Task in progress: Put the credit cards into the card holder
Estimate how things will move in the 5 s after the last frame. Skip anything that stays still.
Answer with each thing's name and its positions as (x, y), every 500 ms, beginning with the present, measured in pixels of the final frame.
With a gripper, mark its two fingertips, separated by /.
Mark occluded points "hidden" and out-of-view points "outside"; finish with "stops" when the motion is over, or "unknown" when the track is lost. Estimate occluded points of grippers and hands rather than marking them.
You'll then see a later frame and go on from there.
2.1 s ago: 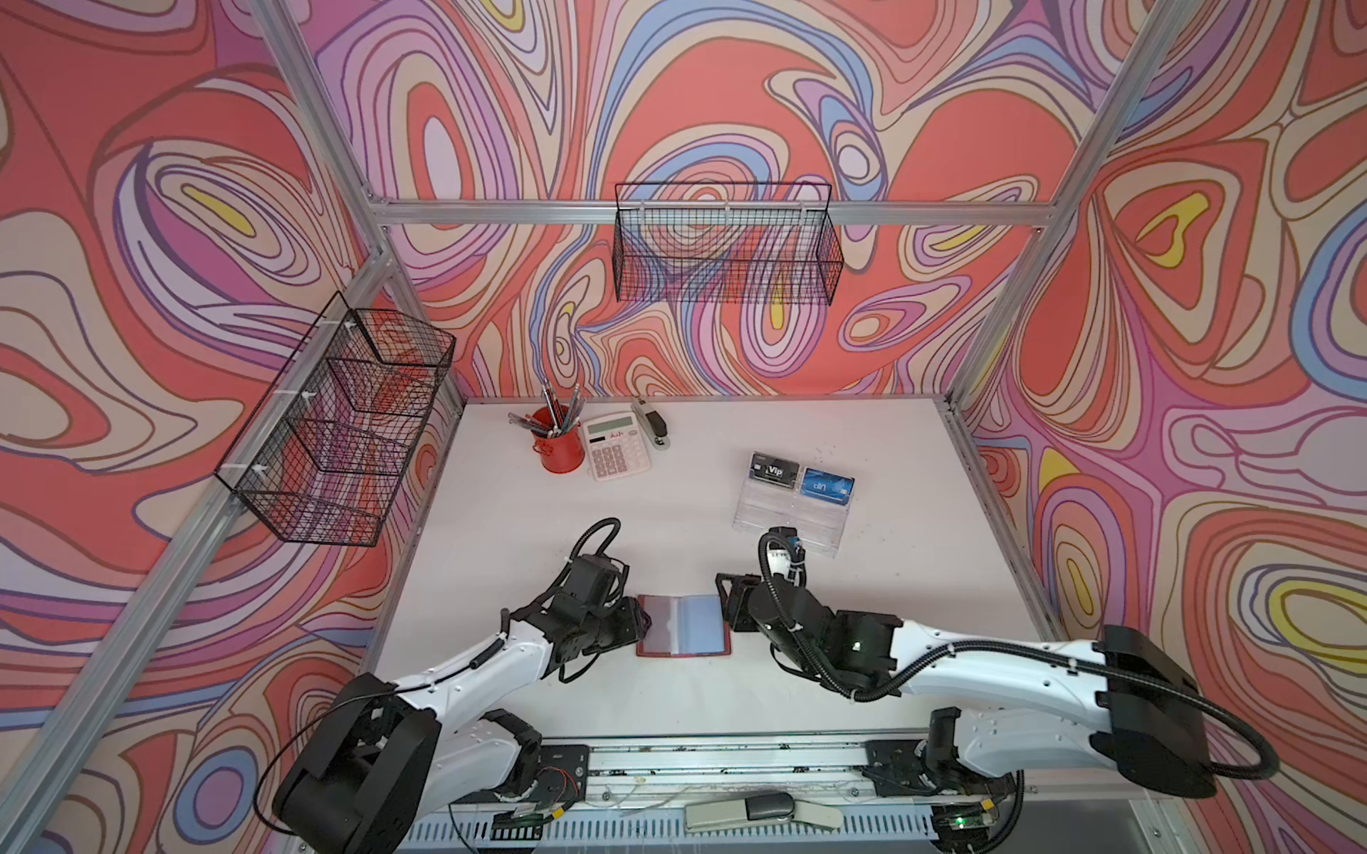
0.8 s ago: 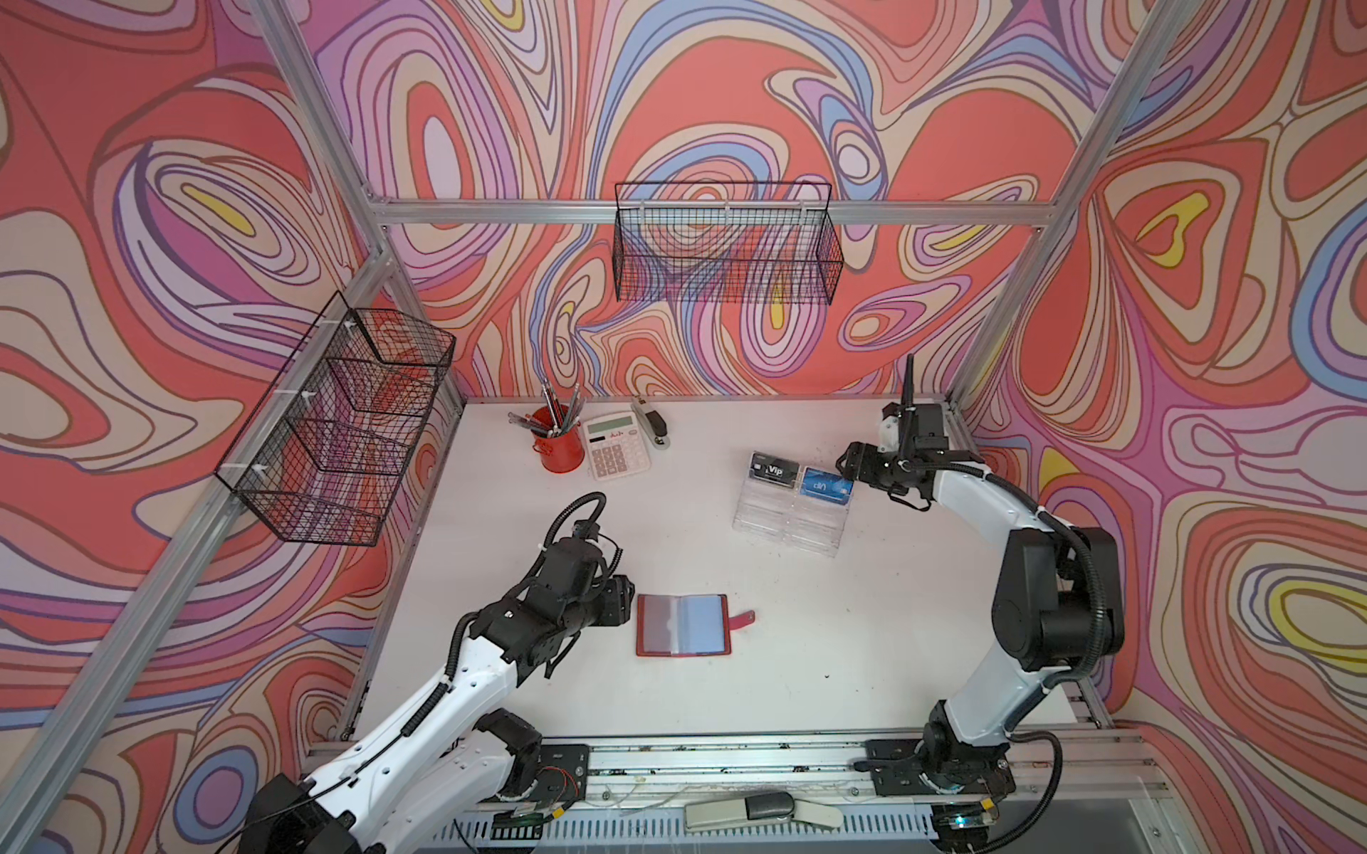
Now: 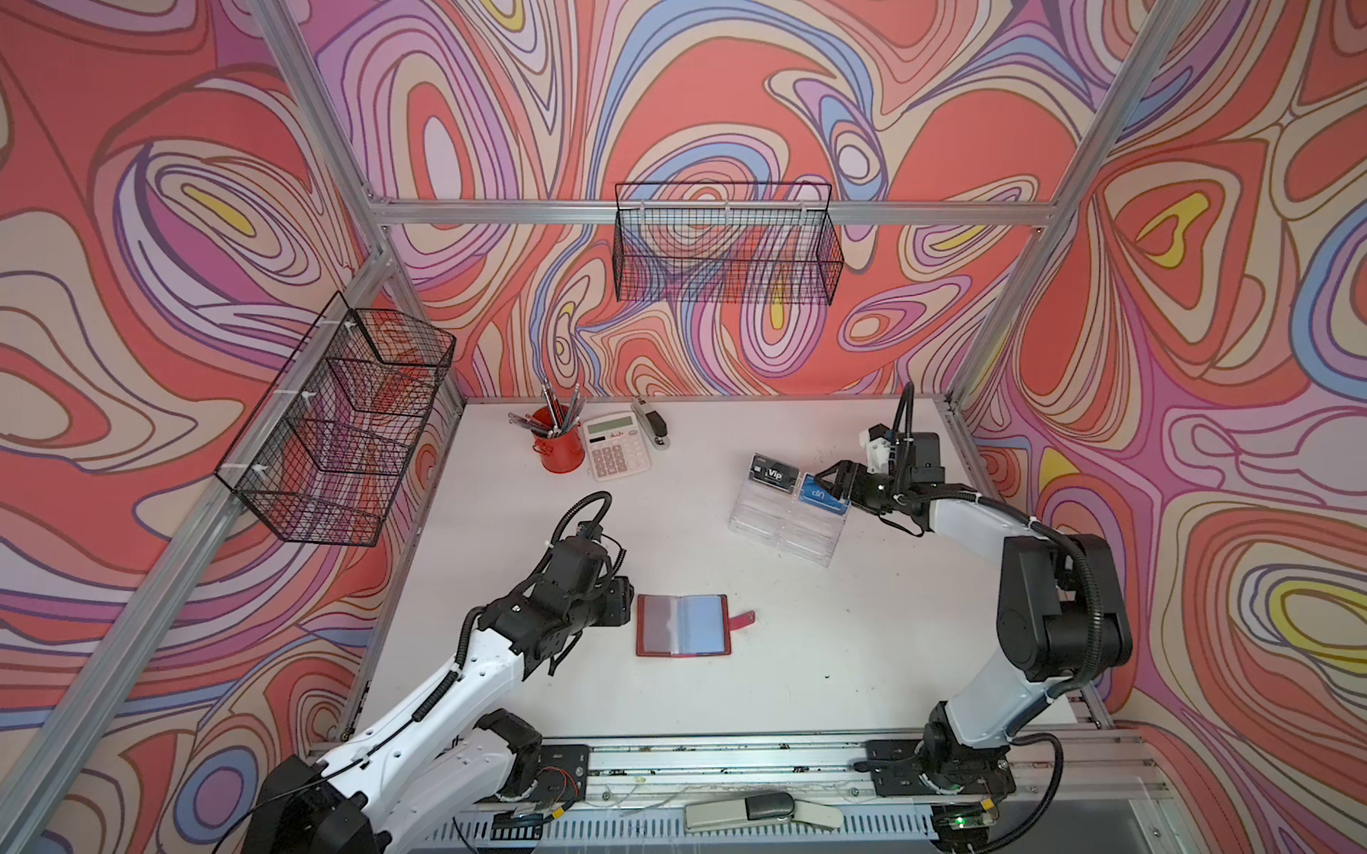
robot's right gripper: (815, 479)/(839, 489) (805, 499)/(825, 512) (785, 501)/(808, 511) (791, 499)/(819, 505) (793, 500)/(815, 503) (795, 499)/(808, 501) (795, 494)/(808, 497) (793, 501)/(804, 502) (784, 503)/(795, 503) (793, 504)/(802, 504) (795, 507)/(800, 507)

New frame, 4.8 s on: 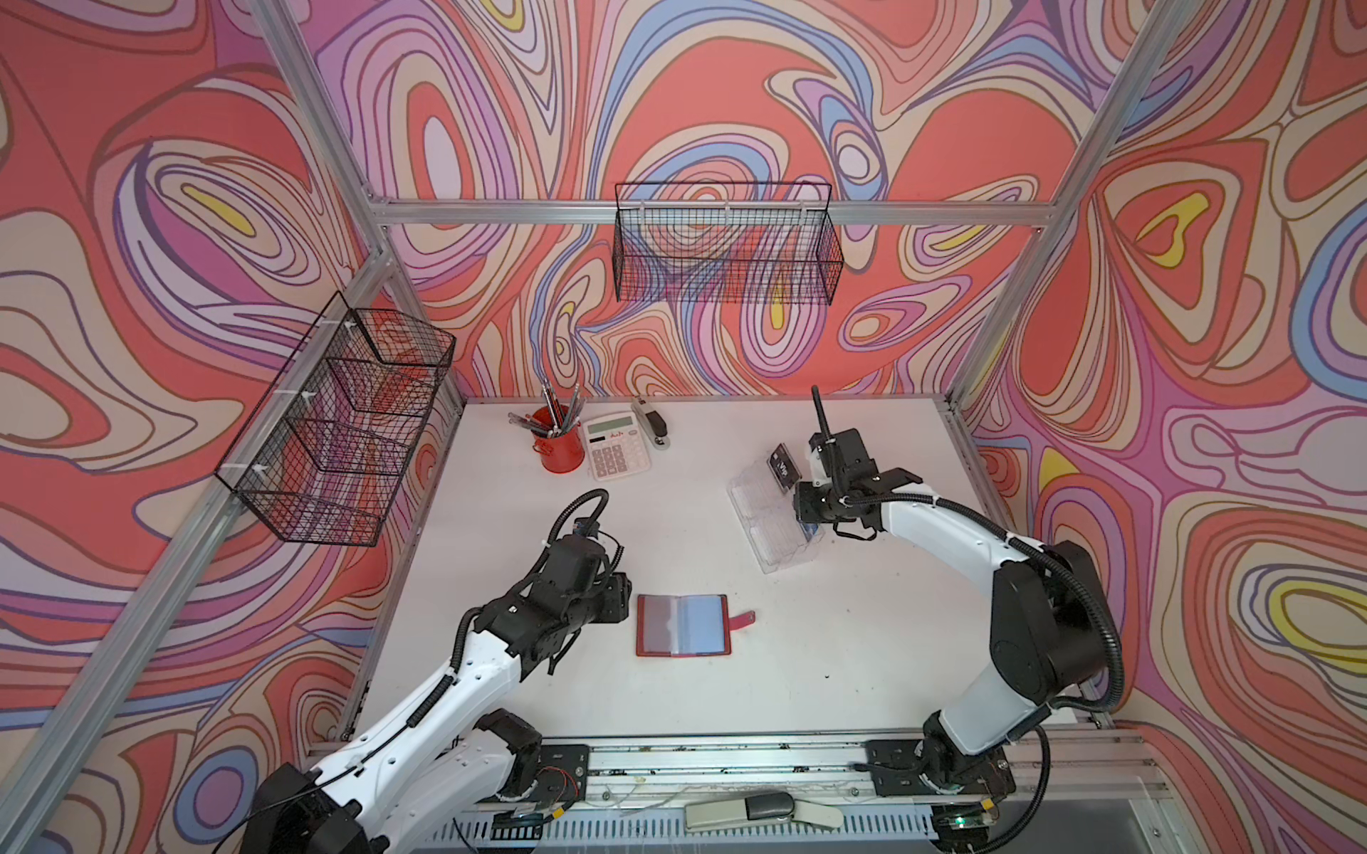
robot's right gripper: (798, 506)/(802, 506) (788, 508)/(795, 509) (795, 507)/(802, 507) (797, 510)/(803, 510) (800, 506)/(806, 507) (795, 514)/(799, 515) (792, 512)/(795, 512) (791, 507)/(797, 508) (792, 506)/(797, 507) (795, 496)/(801, 497) (788, 456)/(805, 458)

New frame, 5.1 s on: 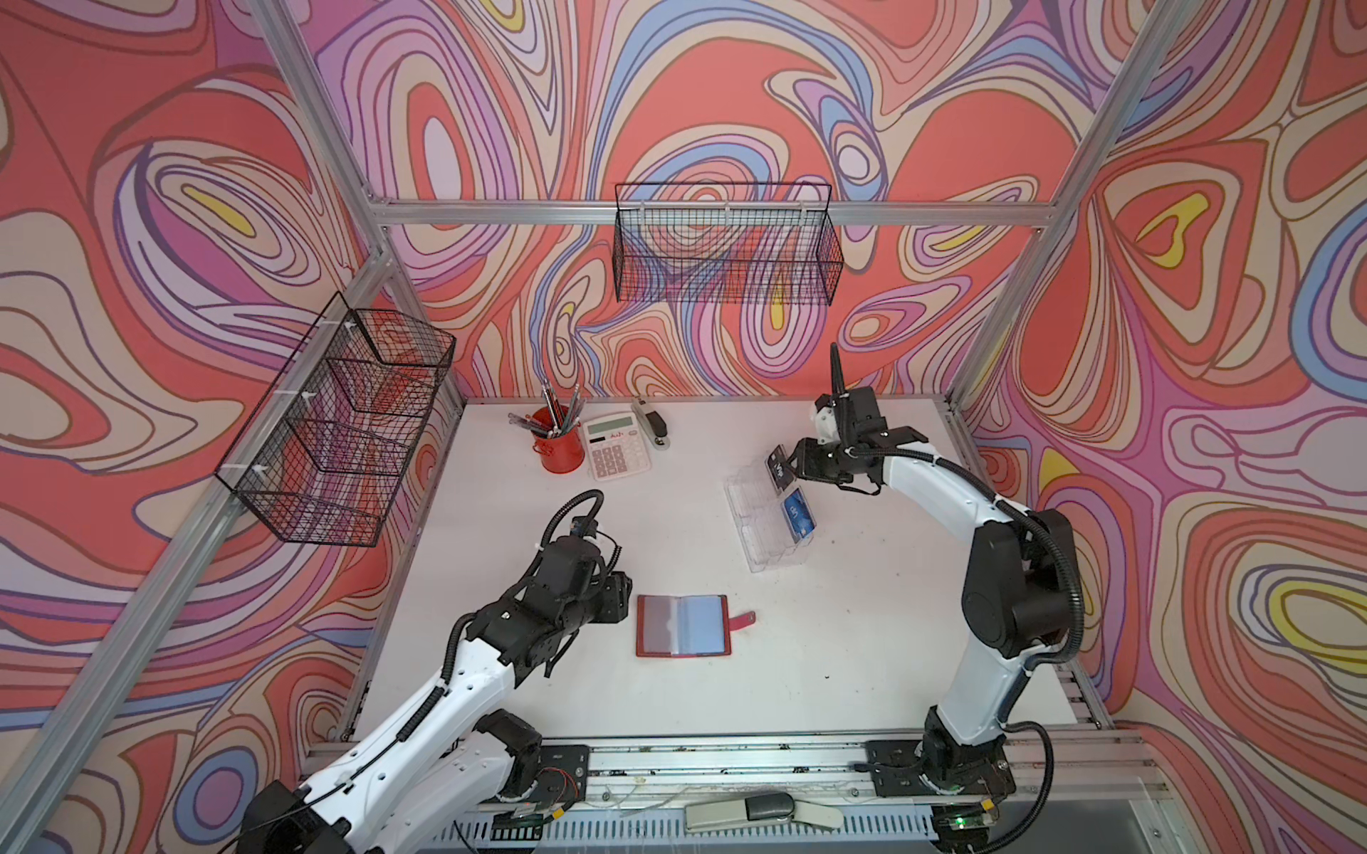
blue credit card: hidden hidden hidden hidden hidden (771, 465) (788, 457) (780, 482) (726, 561) (690, 611) (698, 615)
robot's left gripper: (603, 583)/(631, 583) (605, 584)/(634, 584) (605, 584)/(634, 584) (605, 585)/(634, 585) (605, 585)/(634, 586) (605, 585)/(634, 586) (605, 585)/(634, 586) (606, 589)/(633, 588) (601, 617)/(625, 613) (607, 621)/(633, 614) (627, 625)/(646, 619)
robot's right gripper: (787, 464)/(804, 467) (777, 475)/(790, 477) (772, 469)/(783, 471) (766, 472)/(776, 473) (766, 470)/(776, 472) (773, 461)/(777, 462) (785, 460)/(785, 460) (828, 449)/(828, 449) (735, 576)/(735, 576) (703, 614)/(703, 614) (712, 621)/(712, 621)

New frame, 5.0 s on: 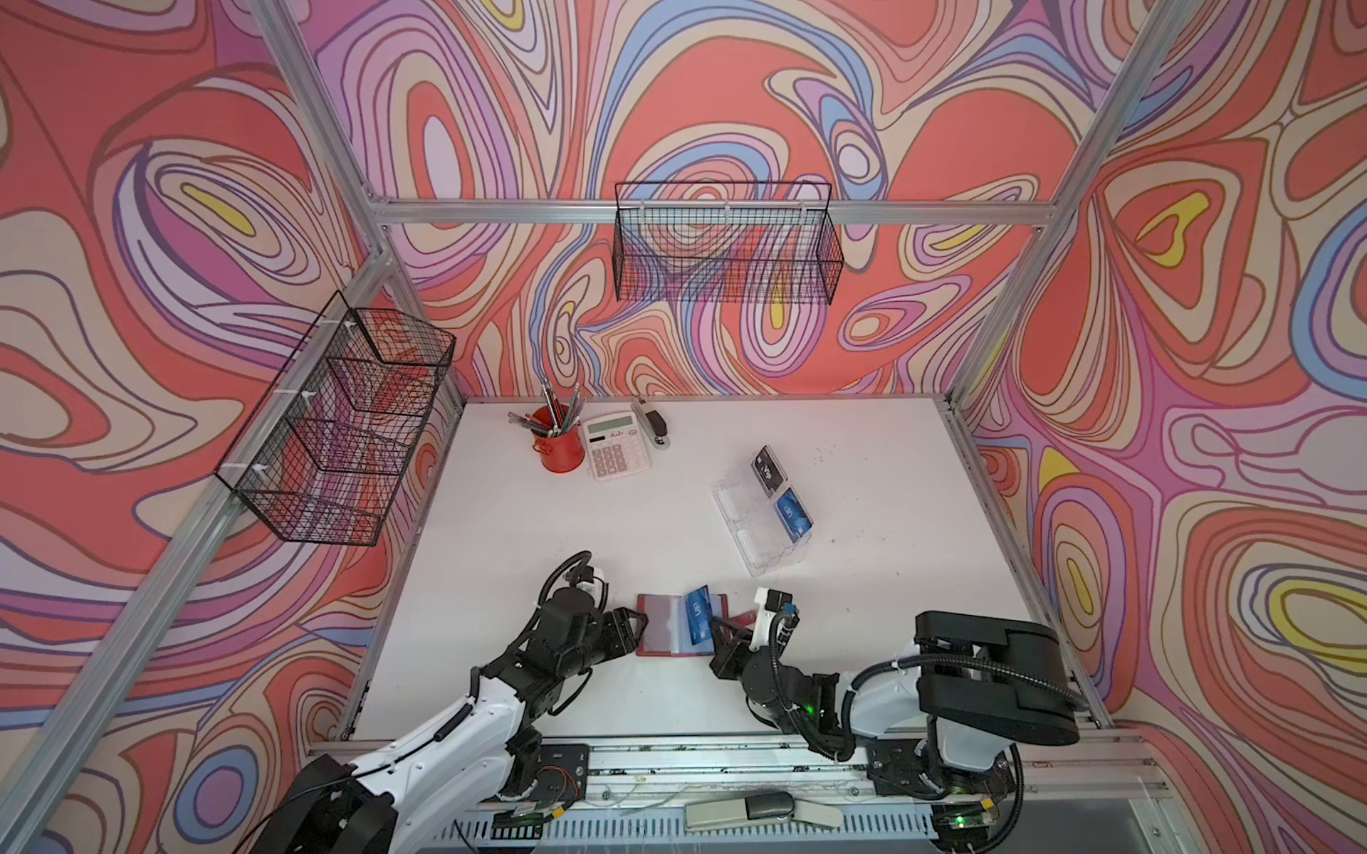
blue credit card: (698, 615) (692, 619) (689, 619) (687, 619) (682, 619) (683, 616) (677, 618) (669, 620) (662, 621) (658, 623) (651, 623)
robot's right gripper: (712, 621)/(712, 621) (705, 625)/(705, 625) (703, 622)/(703, 622) (703, 622)/(703, 622) (696, 622)/(696, 622) (698, 617)/(698, 617) (688, 622)/(688, 622) (687, 626)/(687, 626) (677, 628)/(677, 628) (685, 617)/(703, 620) (649, 624)/(662, 625)

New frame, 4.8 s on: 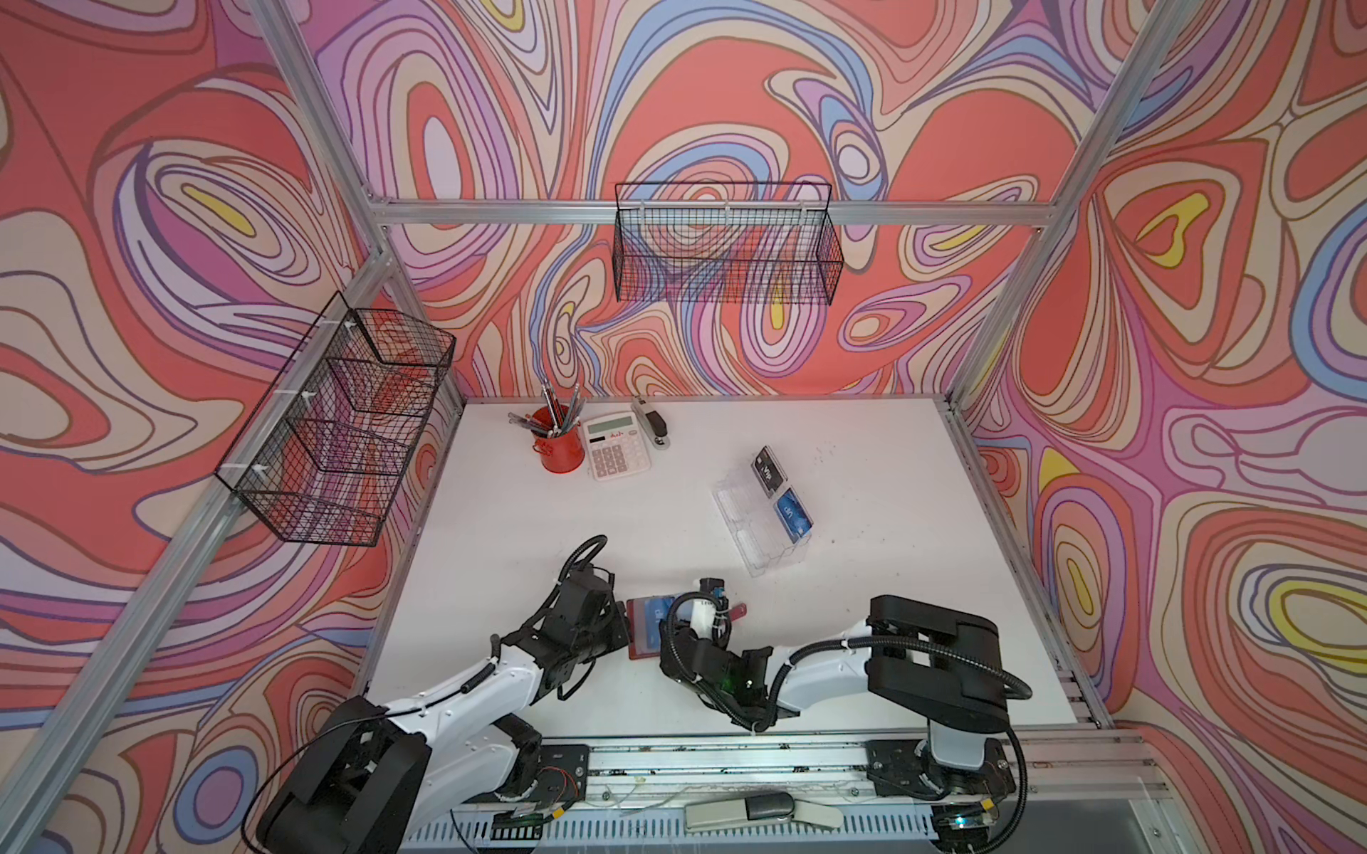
robot's right gripper: (661, 622)/(678, 623) (647, 624)/(658, 623) (673, 615)/(693, 616) (677, 618)/(695, 619) (684, 618)/(701, 619) (686, 618)/(704, 619) (681, 618)/(698, 619) (660, 623)/(676, 623) (691, 612)/(712, 613) stops

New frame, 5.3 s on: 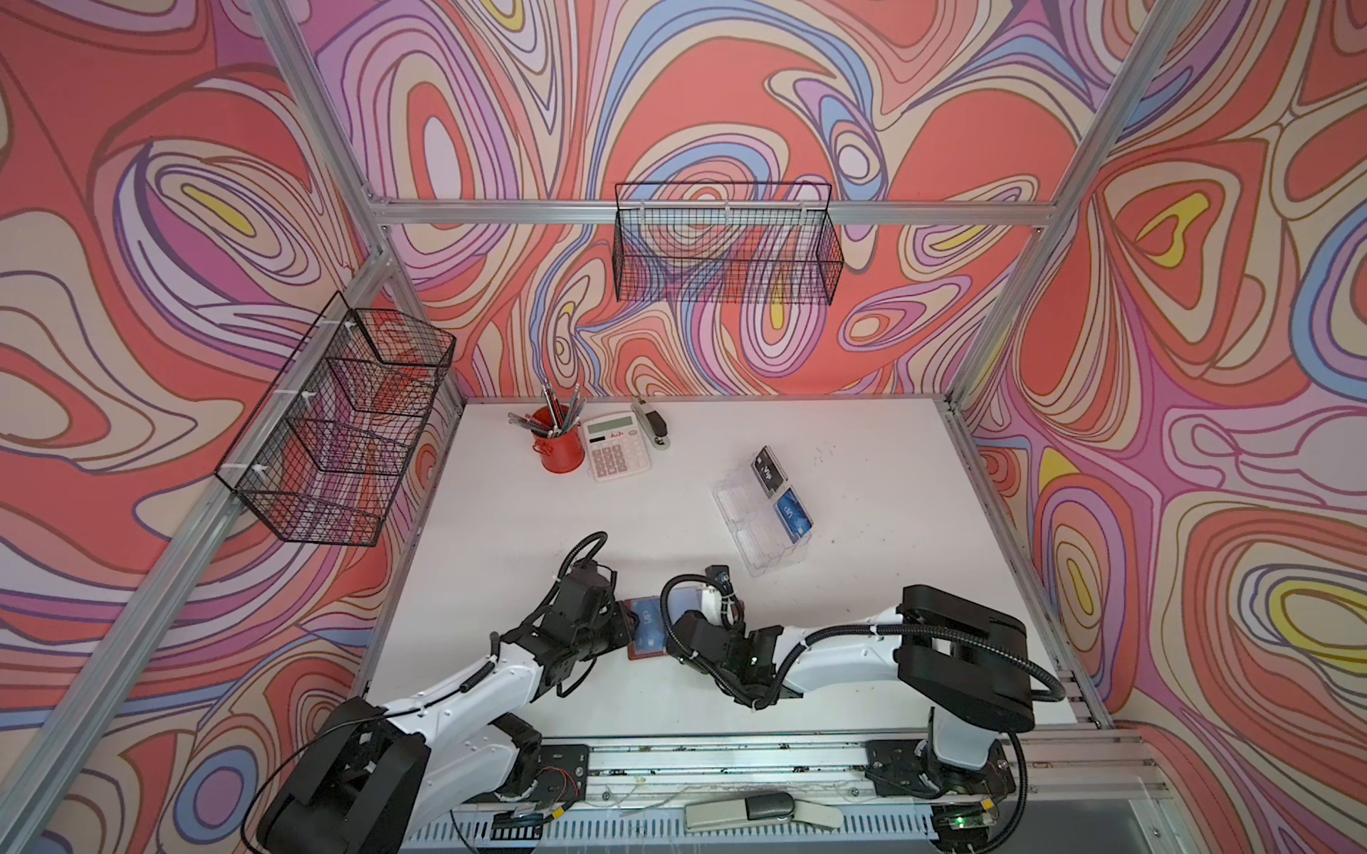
robot's right gripper: (683, 618)/(701, 618) (672, 612)/(692, 612) (663, 609)/(685, 607) (694, 606)/(713, 606) (656, 624)/(666, 623) (655, 604)/(668, 602) (787, 416)/(817, 421) (796, 451)/(817, 455) (769, 464)/(785, 467) (764, 462)/(772, 464) (758, 470)/(767, 471)

